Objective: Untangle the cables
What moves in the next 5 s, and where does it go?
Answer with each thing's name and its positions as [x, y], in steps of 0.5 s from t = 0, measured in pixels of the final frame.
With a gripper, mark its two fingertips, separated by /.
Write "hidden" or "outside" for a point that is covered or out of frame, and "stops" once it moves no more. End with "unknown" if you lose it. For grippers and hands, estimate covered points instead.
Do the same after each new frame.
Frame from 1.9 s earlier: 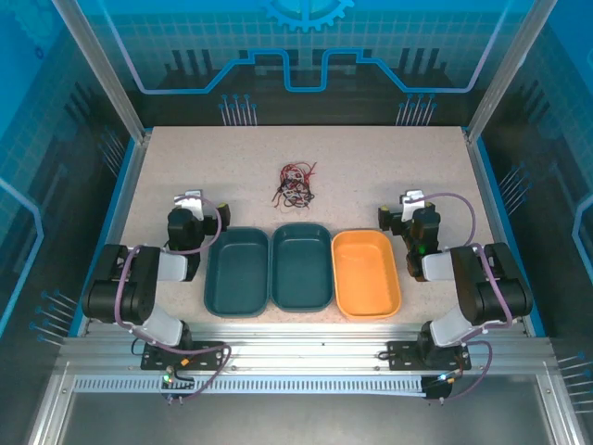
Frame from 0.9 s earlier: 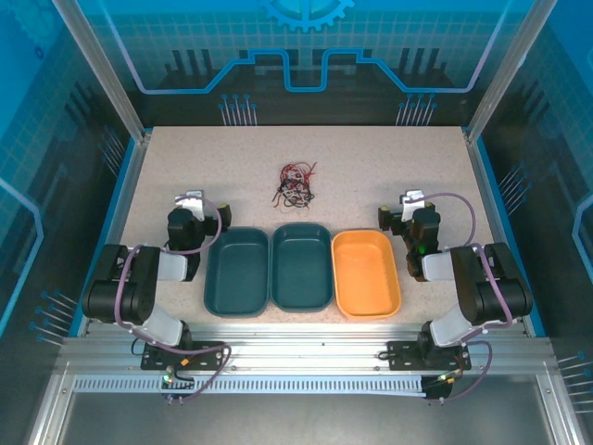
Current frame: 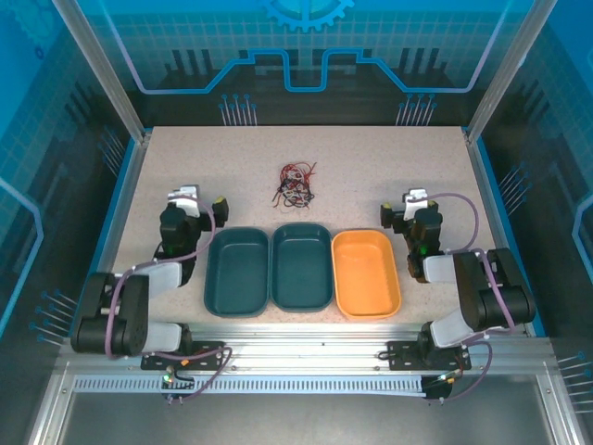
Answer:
black cable: [296, 190] [296, 190] [296, 190] [296, 190] [296, 190] [296, 190] [301, 186] [306, 183] [312, 180] [322, 179] [331, 177]
black cable: [296, 187] [296, 187] [296, 187] [296, 187] [296, 187] [296, 187] [301, 184] [306, 181] [313, 178] [321, 177] [329, 176]
tangled bundle of red, white and black cables: [296, 184] [296, 184] [296, 184] [296, 184] [296, 184] [296, 184] [299, 182] [303, 179] [307, 178] [311, 176] [316, 175]
robot's left gripper: [189, 199]/[220, 198] [175, 185]/[207, 179] [214, 176]/[240, 165] [248, 178]/[273, 168] [261, 175]/[283, 163] [269, 188]/[286, 179] [279, 191]/[291, 184] [290, 187]/[293, 185] [301, 172]/[302, 172] [308, 168]/[309, 168] [296, 168]/[299, 167]
robot's right gripper: [389, 204]/[421, 202] [394, 179]/[428, 178] [367, 171]/[402, 171] [323, 180]/[353, 179] [301, 179]/[318, 178] [310, 171]/[320, 172] [307, 186]/[317, 187] [309, 194]/[313, 194] [329, 182]/[330, 182] [347, 177]/[348, 177] [354, 177]/[354, 177]

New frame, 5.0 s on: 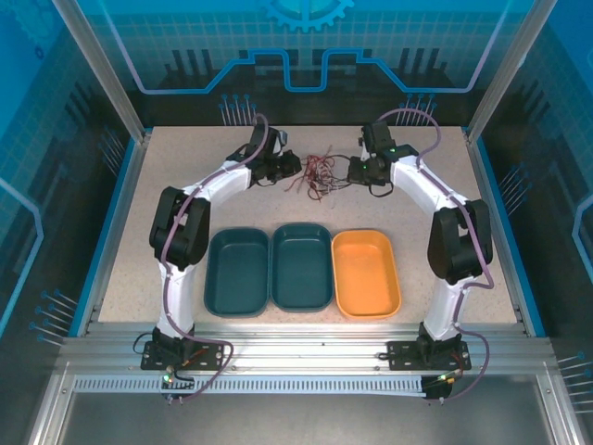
tangled bundle of red, white and black cables: [316, 175] [323, 177] [328, 179] [321, 179] [314, 180] stops
robot's left gripper: [296, 168]/[299, 167] [284, 174]/[298, 169] [289, 169]/[309, 161] [274, 163]/[298, 155] [266, 174]/[292, 166] [269, 180]/[294, 171] [260, 188]/[284, 175] [253, 189]/[277, 174] [253, 191]/[276, 176] [252, 192]/[276, 178] [247, 191]/[271, 177]
robot's right gripper: [354, 177]/[355, 177] [359, 169]/[359, 169] [343, 132]/[344, 132] [333, 110]/[334, 110] [336, 144]/[344, 145] [337, 159]/[346, 160] [309, 184]/[322, 180] [310, 189]/[322, 184] [313, 183]/[317, 181] [317, 166]/[318, 166] [322, 130]/[323, 130]

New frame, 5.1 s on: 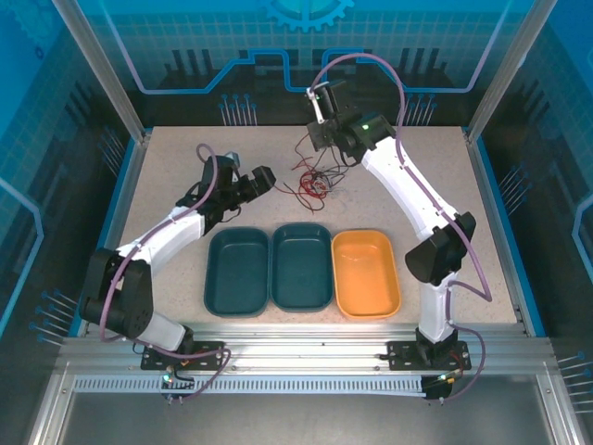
black cable: [325, 171] [335, 172] [346, 172] [356, 173] [368, 210] [380, 246] [392, 248] [395, 254] [372, 268] [365, 270] [364, 272]
robot's left gripper: [246, 192]/[270, 177] [243, 190]/[267, 176] [238, 187]/[263, 174] [231, 189]/[256, 177] [227, 196]/[254, 183] [226, 199]/[253, 187] [224, 203]/[250, 191] [223, 205]/[249, 192] [223, 206]/[249, 193] [224, 211]/[250, 197] [225, 212]/[251, 198]
robot's right gripper: [322, 127]/[323, 127] [335, 105]/[336, 105] [337, 105]/[338, 105] [364, 149]/[365, 149] [387, 201]/[388, 201] [390, 239]/[391, 239] [403, 231]/[404, 231] [403, 237]/[404, 237] [379, 247]/[380, 247] [371, 260]/[371, 260] [361, 266]/[362, 266]

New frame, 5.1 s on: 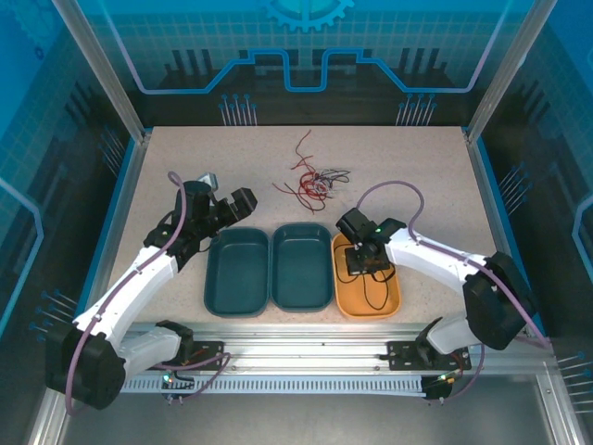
robot's right gripper: [361, 267]/[362, 267] [354, 260]/[364, 259] [358, 253]/[372, 252] [356, 277]/[369, 276] [371, 275]/[372, 275] [377, 268]/[378, 268] [364, 266]/[364, 266] [361, 255]/[373, 253] [357, 222]/[373, 220] [334, 177]/[350, 180] [325, 170]/[340, 176]

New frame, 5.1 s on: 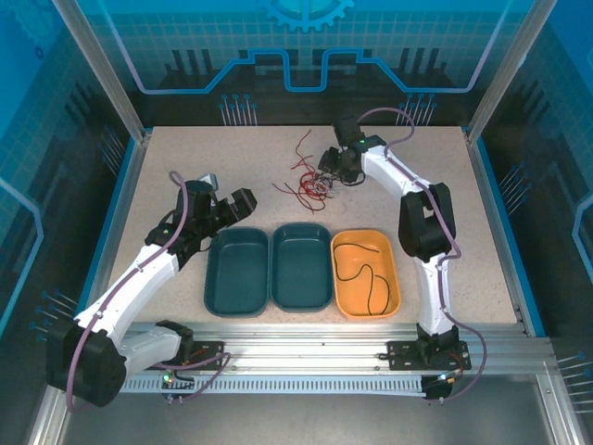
black cable: [329, 180] [329, 179] [330, 176] [322, 165] [312, 159] [323, 160] [348, 185] [361, 215] [373, 246] [374, 254] [369, 260]
robot's right gripper: [324, 168]/[339, 175] [325, 167]/[333, 171] [329, 159]/[330, 159] [318, 142]/[319, 142] [293, 108]/[294, 108] [299, 112]/[299, 112] [342, 140]/[343, 140] [378, 202]/[379, 202] [374, 231]/[375, 231] [367, 218]/[368, 218] [361, 234]/[361, 234]

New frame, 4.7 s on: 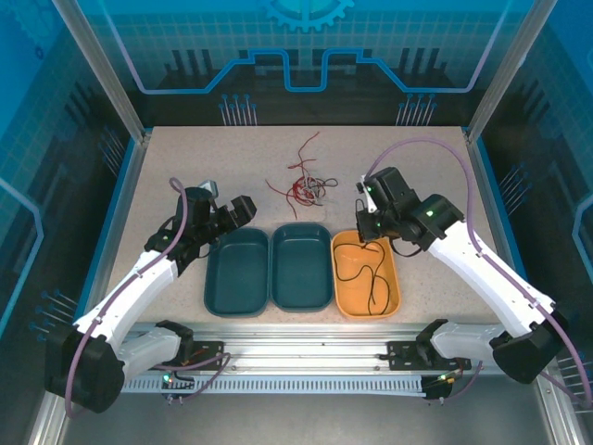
black cable: [372, 253] [367, 264] [368, 271] stops
robot's right gripper: [364, 222]/[364, 222] [359, 241]/[360, 240] [356, 256]/[357, 256] [354, 266]/[355, 266] [346, 267]/[351, 265] [340, 261]/[349, 257] [334, 259]/[342, 256] [338, 259]/[342, 258] [347, 259]/[347, 258] [352, 258]/[357, 256] [345, 239]/[357, 235]

